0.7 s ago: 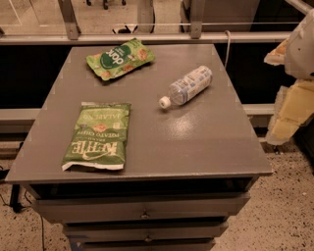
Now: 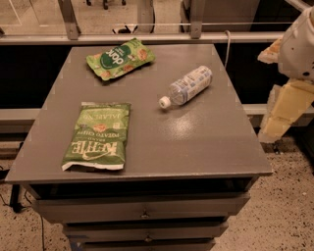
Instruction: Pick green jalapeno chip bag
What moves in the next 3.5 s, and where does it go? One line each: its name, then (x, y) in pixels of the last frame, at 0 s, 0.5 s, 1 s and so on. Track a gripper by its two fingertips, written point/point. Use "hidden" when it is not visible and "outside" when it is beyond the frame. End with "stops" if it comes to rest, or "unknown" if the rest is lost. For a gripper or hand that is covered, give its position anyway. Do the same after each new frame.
green Kettle jalapeno chip bag: (99, 136) (99, 136) (99, 136) (99, 136) (99, 136) (92, 141) (91, 136) (92, 127)
robot gripper with yellow fingers: (265, 140)/(263, 125) (214, 136)/(213, 123) (166, 134)/(167, 121) (129, 135)/(131, 122) (108, 144)/(111, 129) (98, 136)/(103, 124) (97, 128)/(101, 119) (100, 120)/(102, 114)

